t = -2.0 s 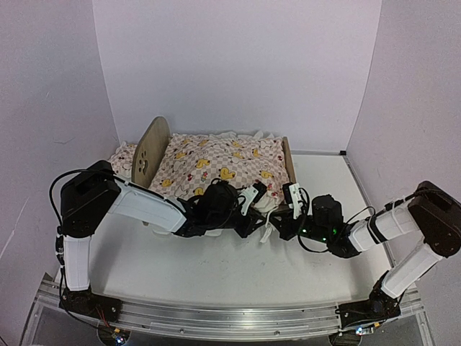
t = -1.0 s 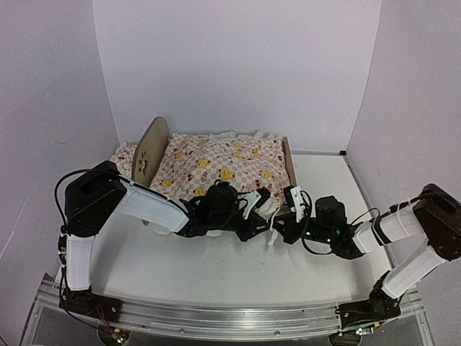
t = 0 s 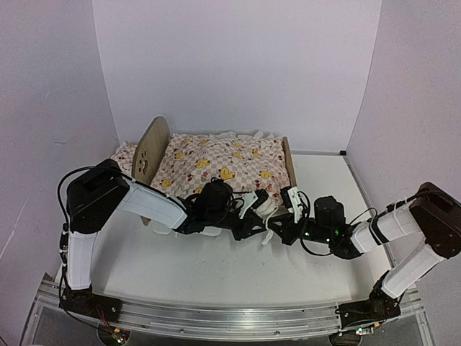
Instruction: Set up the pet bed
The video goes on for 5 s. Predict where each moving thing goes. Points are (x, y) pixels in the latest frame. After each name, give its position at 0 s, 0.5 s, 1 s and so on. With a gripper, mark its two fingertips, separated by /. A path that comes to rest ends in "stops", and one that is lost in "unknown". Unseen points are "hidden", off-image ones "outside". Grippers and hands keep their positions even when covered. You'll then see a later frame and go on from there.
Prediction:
robot's left gripper: (264, 223)/(267, 229) (266, 227)/(267, 230) (268, 227)/(268, 227) (271, 223)/(271, 224) (271, 223)/(271, 224) (269, 218)/(269, 219) (285, 185)/(285, 185) (295, 177)/(295, 178) (283, 187)/(283, 187) (282, 234)/(286, 260) (177, 150)/(199, 163)
robot's right gripper: (266, 222)/(266, 222) (265, 224)/(265, 224) (268, 224)/(271, 223) (279, 232)/(289, 234) (266, 233)/(273, 235) (282, 242)/(282, 242) (285, 228)/(285, 228) (282, 234)/(282, 234) (285, 236)/(285, 236) (297, 237)/(314, 243) (288, 172)/(316, 174)

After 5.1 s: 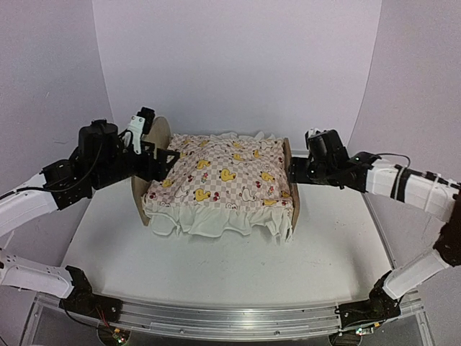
wooden pet bed frame: (217, 180) (228, 183) (254, 188) (263, 190) stops
duck-print mattress with ruffles and ties: (223, 187) (232, 190) (255, 195) (263, 197) stops
robot's left gripper: (155, 147)/(179, 156) (116, 158)/(142, 160) (130, 190)/(154, 193) (136, 203)/(157, 202) (145, 222)/(162, 220) (148, 221)/(164, 218) (160, 231)/(173, 230) (163, 229)/(175, 227) (163, 226)/(174, 224) (166, 232)/(178, 231) (171, 240)/(183, 242)
robot's right gripper: (289, 170)/(311, 172) (298, 184)/(307, 185) (337, 194)/(359, 195) (214, 185)/(234, 167) (193, 218)/(202, 202) (197, 205)/(197, 204) (208, 200)/(212, 194) (200, 222)/(213, 202) (211, 218)/(216, 211) (215, 209)/(216, 208) (218, 202)/(222, 197)

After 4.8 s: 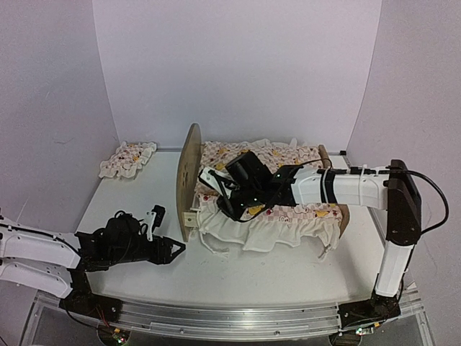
wooden pet bed frame: (263, 190) (263, 190) (263, 190) (262, 191) (258, 193) stops
robot's left gripper: (173, 244)/(184, 246) (169, 233)/(183, 233) (171, 200)/(189, 199) (176, 197)/(190, 197) (176, 189)/(182, 190) (175, 188)/(181, 189) (176, 187)/(181, 188) (175, 187)/(180, 188) (174, 187)/(179, 188) (172, 187)/(177, 187) (177, 186)/(181, 187)
robot's right gripper: (218, 205)/(220, 203) (211, 200)/(224, 188) (215, 194)/(243, 181) (190, 230)/(210, 215) (184, 253)/(188, 249) (183, 249)/(183, 249) (180, 248)/(181, 247) (185, 244)/(192, 240) (181, 239)/(192, 234) (184, 234)/(185, 233) (197, 244)/(197, 244)

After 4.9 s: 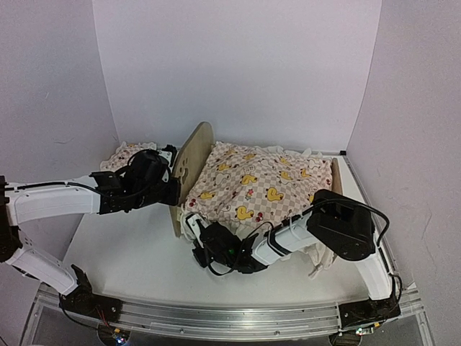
robot's left gripper: (176, 186)/(180, 186) (180, 186)/(184, 187) (159, 206)/(178, 207) (174, 245)/(184, 245) (180, 241)/(189, 241) (176, 235)/(185, 233) (169, 233)/(177, 231) (163, 230)/(171, 228) (163, 230)/(171, 228) (163, 230)/(172, 228) (166, 236)/(176, 235)
robot's right gripper: (197, 243)/(197, 243) (193, 248)/(194, 248) (203, 239)/(206, 236) (218, 217)/(226, 212) (223, 208)/(232, 202) (201, 238)/(219, 225) (204, 241)/(212, 209) (213, 230)/(214, 210) (211, 226)/(212, 213) (210, 224)/(210, 224) (213, 190)/(213, 190)

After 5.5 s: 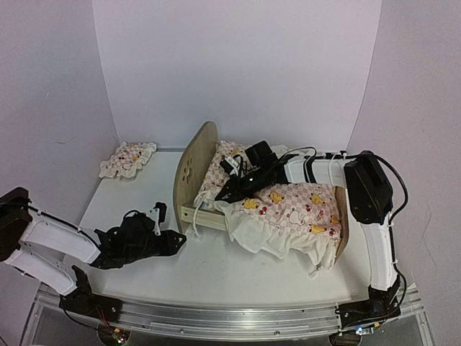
robot's left gripper: (179, 239)/(185, 238) (194, 241)/(197, 241) (194, 234)/(205, 233) (198, 234)/(198, 234) (190, 242)/(190, 242) (187, 236)/(188, 237) (186, 234)/(186, 234) (185, 235)/(185, 235) (177, 235)/(189, 237) (157, 231)/(166, 227) (178, 238)/(183, 232)
robot's right gripper: (217, 201)/(218, 201) (217, 201)/(218, 201) (219, 202)/(220, 202) (217, 203)/(221, 203) (222, 204)/(238, 199) (194, 215)/(216, 206) (188, 219)/(201, 220) (183, 225)/(194, 228) (189, 235)/(189, 235) (190, 239)/(190, 239) (189, 241)/(189, 241)

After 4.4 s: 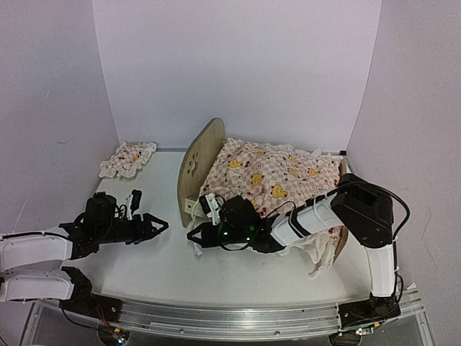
robot's left gripper: (157, 230)/(167, 225) (176, 236)/(181, 230) (190, 242)/(193, 238) (191, 239)/(194, 235) (191, 234)/(191, 234) (189, 232)/(189, 231) (189, 231)/(189, 230) (188, 232)/(188, 232) (187, 246)/(190, 244) (181, 222)/(191, 224) (188, 210)/(199, 214)
robot's right gripper: (189, 237)/(189, 237) (189, 241)/(189, 241) (190, 245)/(190, 245) (184, 248)/(185, 247) (192, 245)/(201, 239) (193, 243)/(204, 234) (192, 242)/(202, 232) (199, 238)/(199, 238) (201, 235)/(201, 235) (205, 237)/(205, 236) (206, 235)/(206, 235)

